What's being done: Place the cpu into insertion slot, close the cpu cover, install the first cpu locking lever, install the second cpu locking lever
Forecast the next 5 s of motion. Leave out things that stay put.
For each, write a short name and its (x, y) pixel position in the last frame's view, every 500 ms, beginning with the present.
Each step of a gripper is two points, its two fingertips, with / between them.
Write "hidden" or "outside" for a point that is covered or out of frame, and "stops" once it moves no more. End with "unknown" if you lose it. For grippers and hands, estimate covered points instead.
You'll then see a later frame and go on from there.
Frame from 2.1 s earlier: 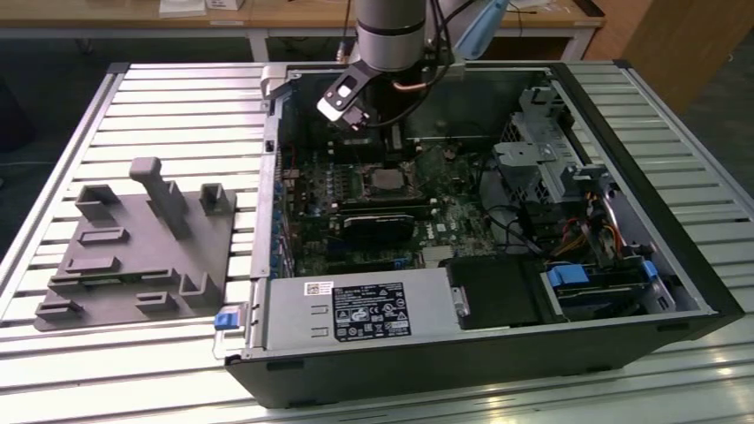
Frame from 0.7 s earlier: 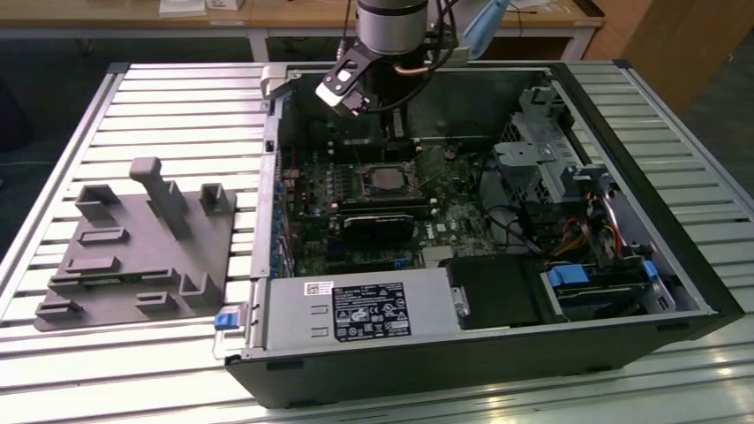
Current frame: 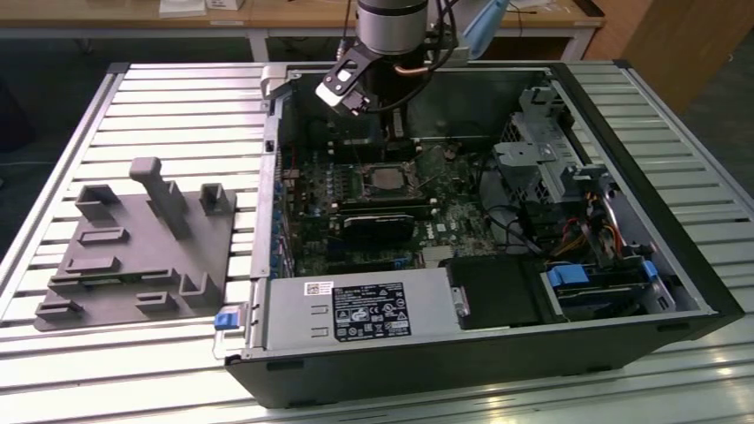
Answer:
gripper: (393, 165)/(392, 165) (393, 165)/(392, 165) (393, 165)/(393, 164) (393, 161)/(393, 161) (393, 159)/(393, 159) (395, 159)/(395, 159) (402, 159)/(402, 158) (411, 158)/(411, 158) (420, 158)/(420, 157) (431, 157)/(431, 157) (441, 157)/(441, 156)

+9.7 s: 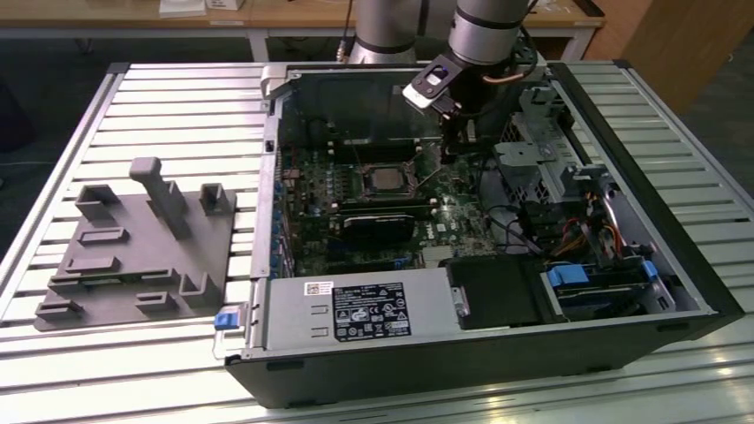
metal cpu locking lever: (429, 173) (428, 172) (425, 171) (419, 170) (414, 170) (410, 171) (406, 172) (403, 173) (400, 174) stops
gripper: (445, 168)/(444, 168) (445, 168)/(444, 168) (440, 168)/(440, 168) (431, 169)/(431, 169) (420, 169)/(420, 169) (411, 170)/(410, 170) (402, 170)/(402, 170) (395, 172)/(395, 172) (388, 175)/(388, 175) stops

